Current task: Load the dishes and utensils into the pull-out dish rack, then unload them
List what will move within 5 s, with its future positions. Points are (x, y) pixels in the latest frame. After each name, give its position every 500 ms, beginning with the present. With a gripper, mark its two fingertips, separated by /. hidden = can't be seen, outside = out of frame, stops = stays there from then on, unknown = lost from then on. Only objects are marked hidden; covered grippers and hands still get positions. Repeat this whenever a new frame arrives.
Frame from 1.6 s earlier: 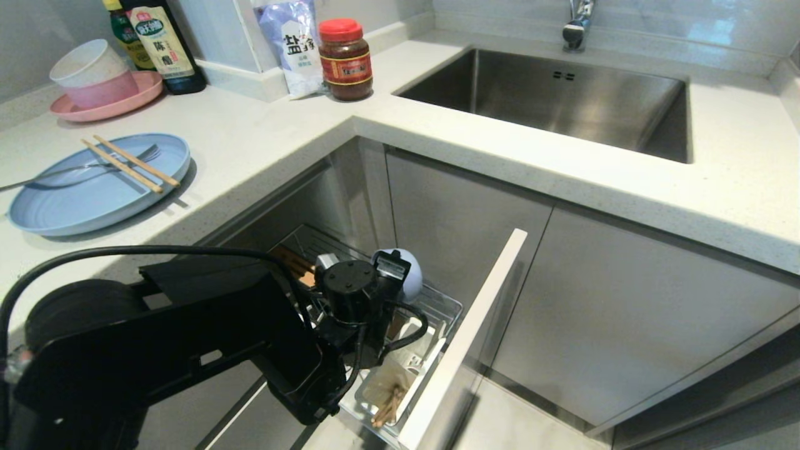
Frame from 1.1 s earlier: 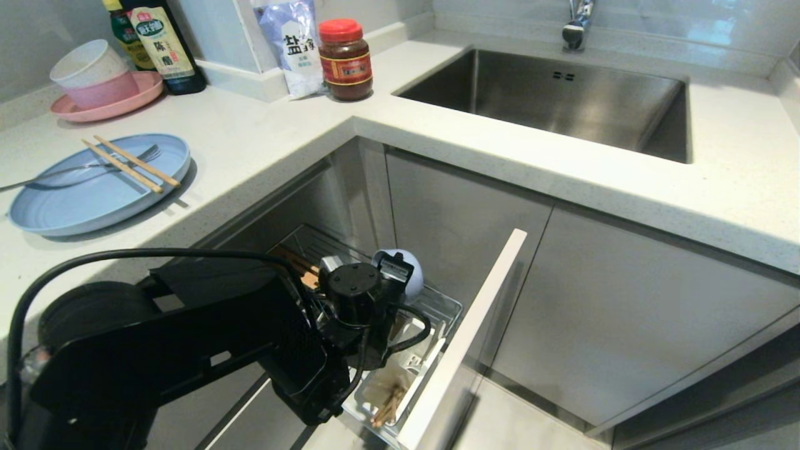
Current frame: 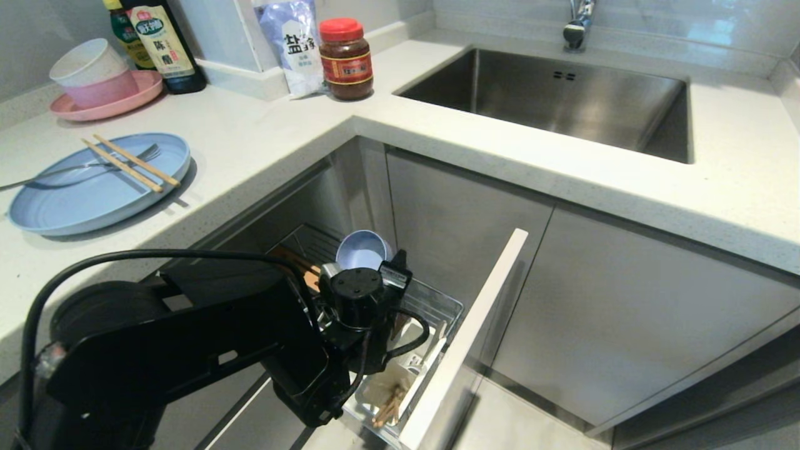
robot's left gripper: (396, 274)/(408, 251) (395, 276)/(413, 242) (396, 283)/(430, 246) (379, 272)/(422, 250) (374, 236)/(376, 236) (313, 195)/(315, 195) (176, 133)/(178, 133) (62, 113)/(64, 112) (57, 154)/(62, 153) (50, 169)/(117, 142) (70, 179)/(154, 146)

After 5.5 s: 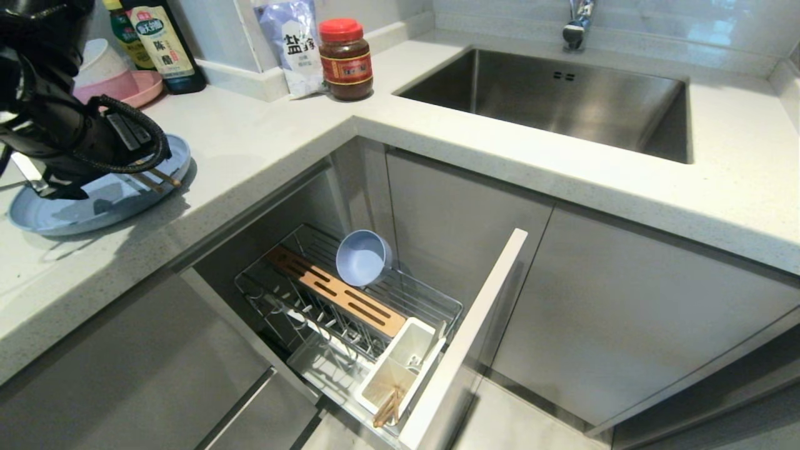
wooden chopstick: (122, 165) (122, 165) (122, 168) (120, 167) (88, 145) (89, 120) (154, 184) (187, 273) (204, 352) (234, 403) (270, 415)
wooden chopstick: (136, 161) (136, 161) (133, 165) (128, 165) (95, 143) (95, 119) (156, 185) (189, 275) (207, 355) (237, 407) (273, 419)
robot's left gripper: (79, 187)/(169, 153) (85, 190)/(175, 155) (110, 182)/(157, 164) (129, 173)/(136, 171) (96, 151)/(104, 148) (89, 110)/(96, 106) (176, 174)/(182, 169) (228, 269)/(235, 268) (216, 358)/(222, 362) (234, 414)/(237, 420) (266, 424)/(268, 430)

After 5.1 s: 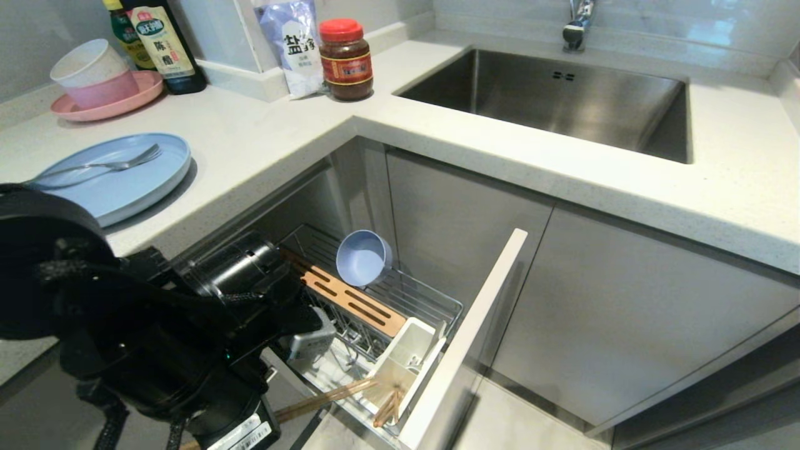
wooden chopstick: (275, 416) (307, 413) (331, 405) (344, 404) (354, 403) (359, 404) (364, 401) (369, 394) (373, 388) stops
wooden chopstick: (278, 420) (309, 417) (332, 409) (345, 408) (355, 406) (360, 407) (363, 405) (362, 399) stops
robot's left gripper: (270, 425)/(273, 432) (300, 424)/(302, 430) (326, 414)/(329, 419) (340, 412)/(342, 417) (347, 410)/(350, 414) (354, 408)/(357, 412) (355, 408)/(360, 416) (345, 389)/(371, 426) (331, 366)/(367, 413) (299, 340)/(328, 373) (272, 277)/(273, 278)

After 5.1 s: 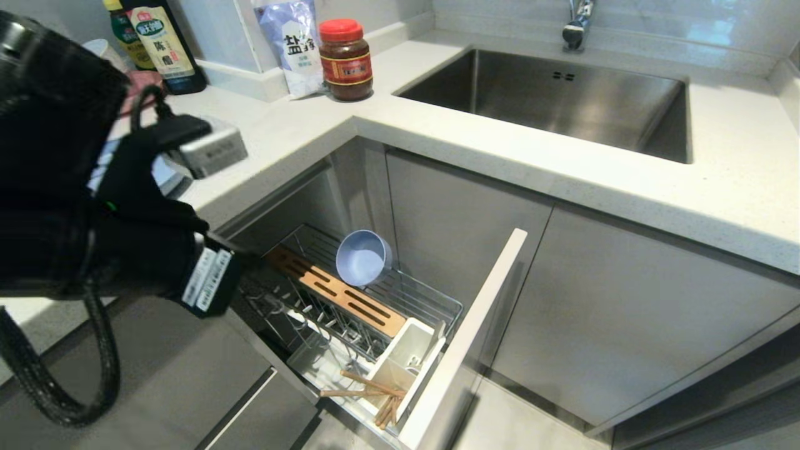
robot's left gripper: (261, 259)/(262, 260) (101, 136)/(103, 136) outside outside outside outside (9, 152)/(27, 153) (29, 162)/(66, 165) (42, 165)/(84, 168) (53, 172)/(98, 175) (56, 174)/(104, 179)

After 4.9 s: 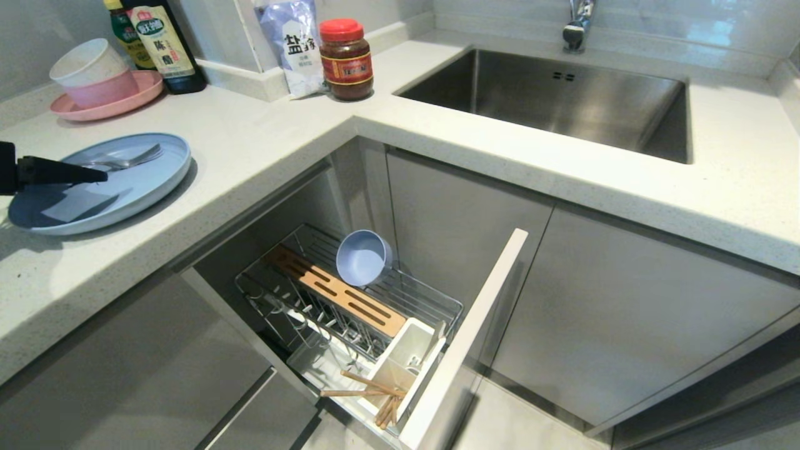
robot's left gripper: (55, 174)/(103, 178) (62, 174)/(109, 178) (53, 162)/(99, 165) (49, 151)/(98, 155) (58, 158)/(105, 162) (63, 162)/(111, 167) (68, 166)/(119, 171) (72, 168)/(124, 174) stops

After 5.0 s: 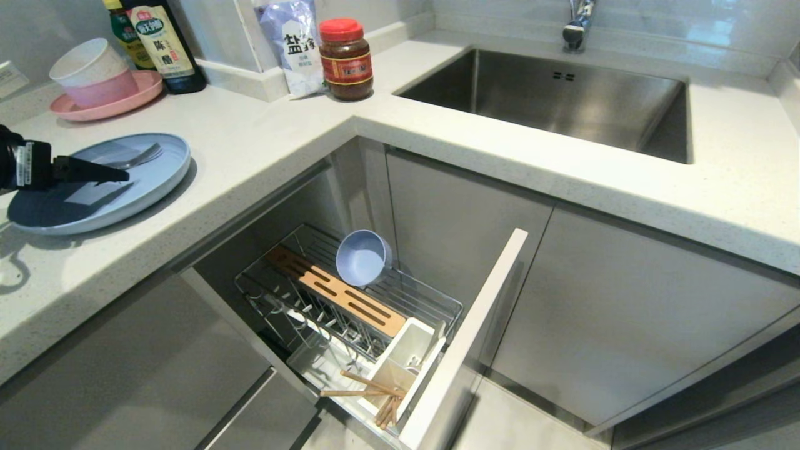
metal fork: (82, 170) (82, 173) (77, 178) (63, 159) (68, 131) (118, 191) (187, 253) (257, 298) (328, 344) (364, 359) (380, 361)
robot's left gripper: (71, 171)/(126, 178) (86, 173)/(111, 176) (98, 174)/(99, 174) (87, 161)/(88, 161) (85, 115)/(87, 114) (155, 176)/(156, 176) (256, 278)/(257, 279) (320, 327)/(322, 328) (356, 349)/(357, 350) (378, 363)/(380, 364) (388, 368)/(390, 369)

